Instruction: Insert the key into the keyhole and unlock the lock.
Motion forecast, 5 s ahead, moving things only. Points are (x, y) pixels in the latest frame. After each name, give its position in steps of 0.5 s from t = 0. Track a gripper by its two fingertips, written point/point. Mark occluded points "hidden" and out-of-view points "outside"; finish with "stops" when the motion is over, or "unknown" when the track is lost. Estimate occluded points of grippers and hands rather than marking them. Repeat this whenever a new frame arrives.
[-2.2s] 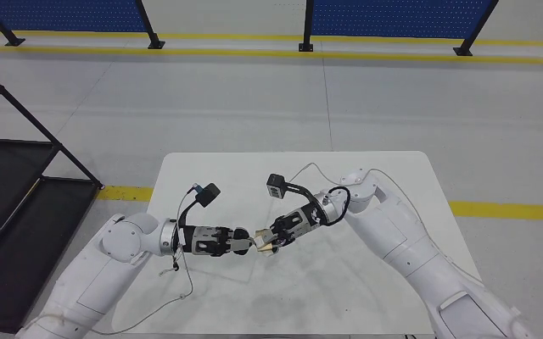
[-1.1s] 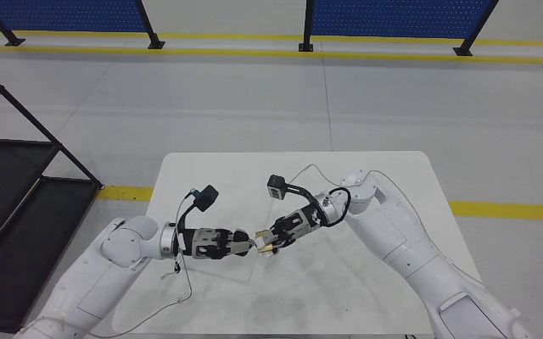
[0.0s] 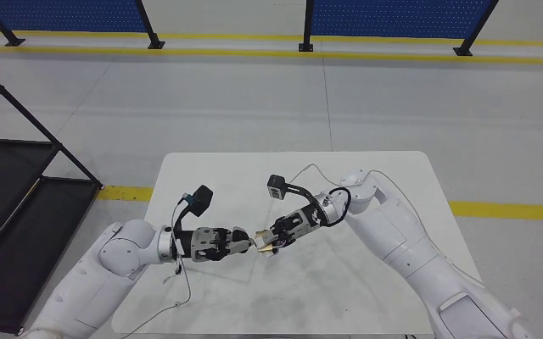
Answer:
brass padlock: (268, 242) (268, 242) (268, 242) (268, 242) (268, 242) (268, 242) (268, 242) (268, 242) (268, 238) (274, 231) (285, 231)
small silver key: (254, 242) (254, 242) (255, 243) (255, 243) (255, 243) (255, 244) (255, 243) (254, 243) (254, 236) (262, 228) (277, 229)
robot's left gripper: (252, 242)/(252, 243) (251, 241)/(251, 242) (252, 243)/(252, 243) (253, 242)/(253, 243) (253, 242)/(254, 243) (253, 244)/(254, 244) (253, 241)/(253, 243) (222, 213)/(238, 267) (206, 213)/(224, 267) stops
robot's right gripper: (257, 247)/(257, 247) (256, 247)/(257, 247) (257, 247)/(257, 247) (257, 247)/(257, 247) (257, 247)/(257, 247) (256, 247)/(257, 247) (257, 247)/(257, 247) (257, 247)/(257, 247) (257, 247)/(257, 247) (263, 228)/(263, 228) (278, 231)/(278, 232)

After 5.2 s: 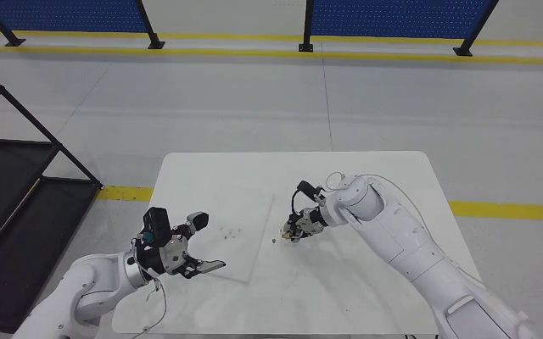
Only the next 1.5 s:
small silver key: (283, 232) (288, 238) (288, 242) (271, 240)
robot's right gripper: (282, 233)/(283, 234) (287, 236)/(288, 236) (285, 236)/(291, 239) (275, 214)/(309, 235)

